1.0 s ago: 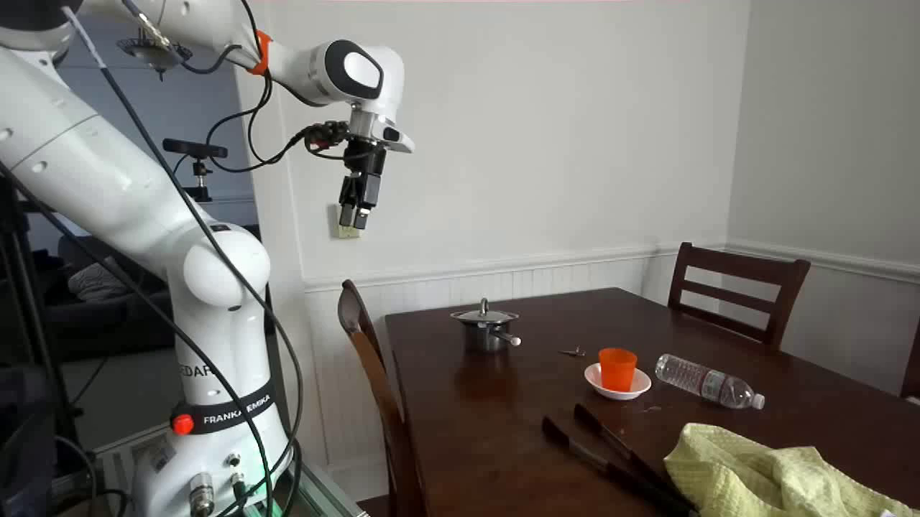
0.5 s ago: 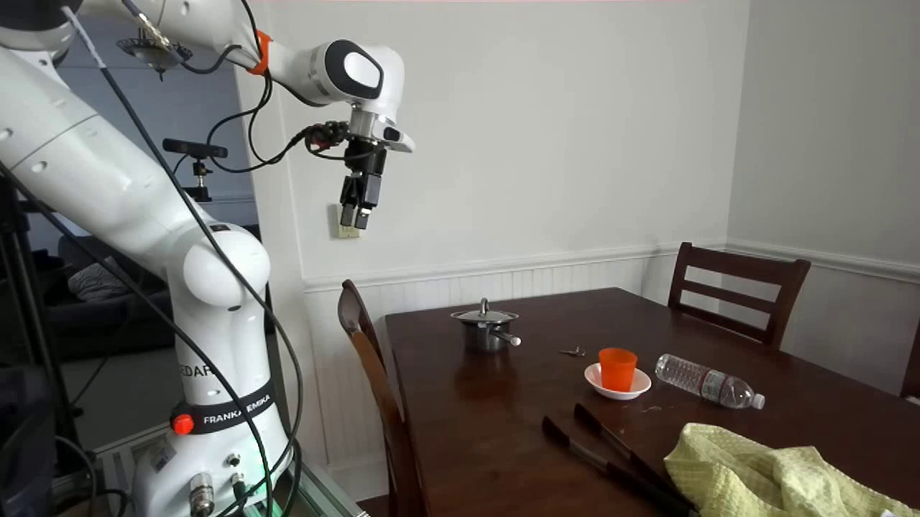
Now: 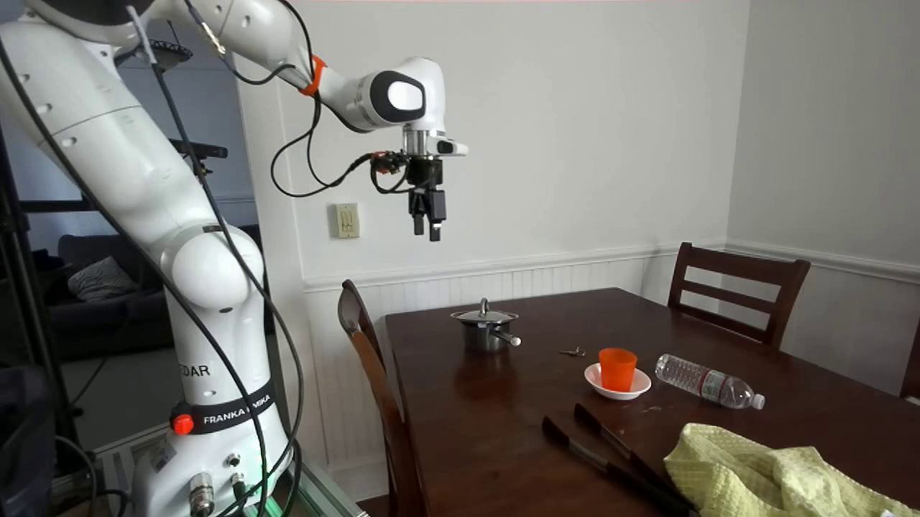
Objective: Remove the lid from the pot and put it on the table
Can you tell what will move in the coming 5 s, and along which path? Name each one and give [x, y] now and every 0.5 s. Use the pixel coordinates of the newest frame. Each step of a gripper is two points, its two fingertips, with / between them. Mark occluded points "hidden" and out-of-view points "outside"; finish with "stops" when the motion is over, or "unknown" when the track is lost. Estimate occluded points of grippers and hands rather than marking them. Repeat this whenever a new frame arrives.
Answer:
silver pot lid: [484, 314] [484, 314] [484, 314] [484, 314] [484, 314] [484, 314] [484, 311] [481, 302] [479, 294] [471, 326] [464, 368]
gripper: [436, 241]/[422, 235] [494, 256]/[475, 255] [493, 253]/[470, 252] [510, 271]/[480, 275] [512, 288]/[483, 292] [498, 298]/[471, 298] [490, 306]/[477, 305] [481, 301]/[476, 301] [481, 277]/[476, 277] [474, 314]/[469, 312] [467, 354]/[465, 350]

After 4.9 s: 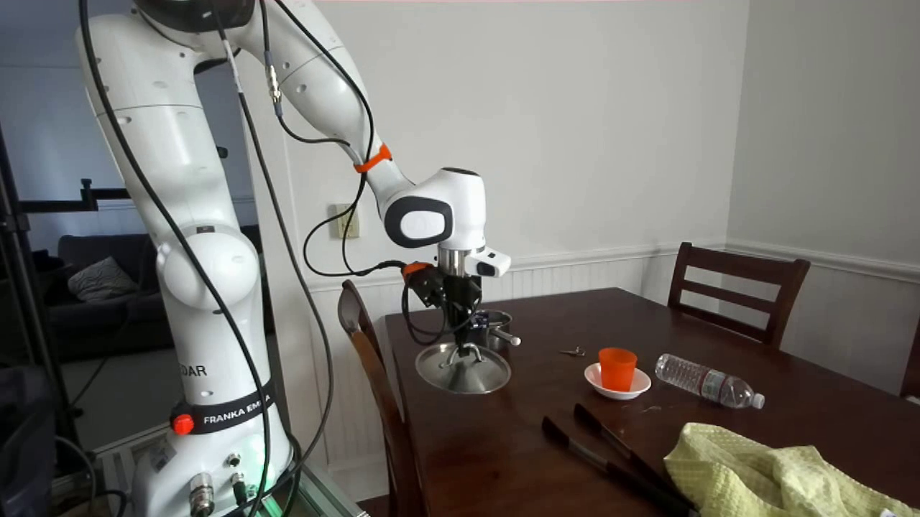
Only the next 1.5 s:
silver pot lid: [463, 368] [471, 370] [478, 372] [482, 377]
gripper: [464, 355]/[461, 352] [469, 349]/[466, 346] [483, 359]/[480, 356] [484, 365]/[480, 362]

